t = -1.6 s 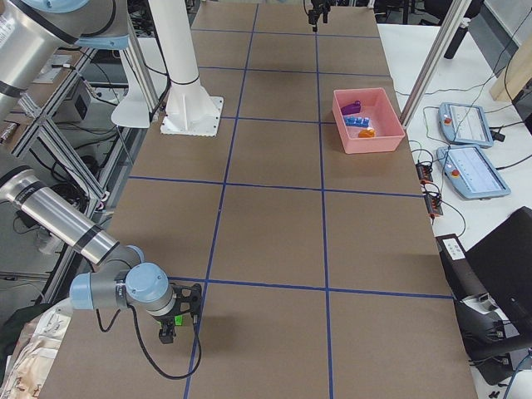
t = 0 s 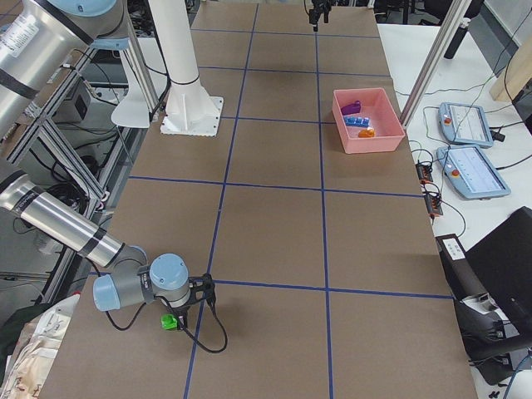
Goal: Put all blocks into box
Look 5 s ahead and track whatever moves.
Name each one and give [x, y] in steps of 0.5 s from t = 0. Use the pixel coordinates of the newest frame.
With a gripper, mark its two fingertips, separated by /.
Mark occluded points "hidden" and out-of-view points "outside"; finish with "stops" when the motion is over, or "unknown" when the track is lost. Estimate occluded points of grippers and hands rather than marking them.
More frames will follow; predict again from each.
green block: [170, 322] [199, 303] [229, 285] [263, 244] [297, 196] [331, 148] [349, 126] [358, 119] [365, 113] [357, 121] [352, 127]
robot's left gripper: [324, 23]/[315, 31] [324, 23]/[314, 31] [324, 20]/[315, 29] [325, 11]/[317, 20] [323, 9]/[315, 18] stops
robot's right gripper: [182, 311]/[183, 322] [201, 300]/[203, 310] [233, 277]/[235, 286] [290, 236]/[292, 246] [330, 183]/[332, 192] [349, 134]/[350, 142] [361, 110]/[361, 117] [370, 103]/[369, 109] [372, 108]/[371, 113] [361, 116]/[361, 122] [358, 110]/[357, 120]

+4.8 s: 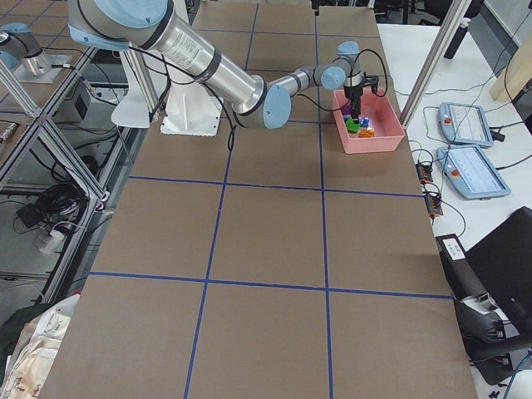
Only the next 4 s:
robot's left gripper: [321, 5]/[315, 15] [319, 5]/[314, 15] [309, 6]/[304, 16] outside/[297, 6] outside outside outside stops
robot's right gripper: [358, 116]/[357, 124] [360, 100]/[361, 112] [365, 104]/[369, 118] [371, 134]/[378, 151] [364, 172]/[374, 194] [334, 223]/[340, 249] [297, 267]/[298, 299] [276, 283]/[276, 315] [276, 281]/[275, 313]

